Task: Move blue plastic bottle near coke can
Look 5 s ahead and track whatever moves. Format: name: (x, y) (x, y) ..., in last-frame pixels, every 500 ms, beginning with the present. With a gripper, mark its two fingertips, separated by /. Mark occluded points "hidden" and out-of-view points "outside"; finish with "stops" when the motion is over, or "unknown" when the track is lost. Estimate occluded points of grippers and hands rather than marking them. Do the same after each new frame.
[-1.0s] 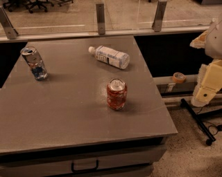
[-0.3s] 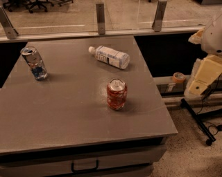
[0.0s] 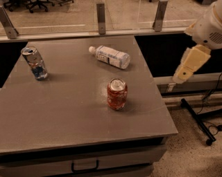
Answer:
clear plastic bottle with blue-white label: (110, 57) (110, 57) (110, 57) (110, 57) (110, 57) (110, 57) (110, 57) (109, 57) (105, 58) (115, 61) (126, 64)
robot gripper with yellow fingers: (176, 81)/(185, 32) (163, 63)/(173, 33) (152, 58)/(162, 37) (141, 60)/(151, 41) (132, 61)/(142, 42) (118, 66)/(129, 47) (108, 69)/(119, 49) (105, 70)/(115, 52) (106, 68)/(113, 56) (119, 71)/(125, 59) (132, 73)/(137, 62)

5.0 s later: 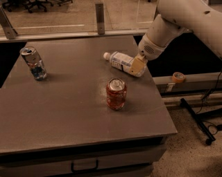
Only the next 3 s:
clear plastic bottle with blue-white label: (126, 64) (135, 72) (134, 80) (132, 86) (134, 90) (135, 93) (134, 93)
robot gripper with yellow fingers: (132, 73)/(137, 62) (146, 82)/(148, 69) (151, 89)/(149, 73) (154, 94)/(145, 75) (161, 99)/(144, 74) (168, 94)/(151, 62) (181, 82)/(173, 46)

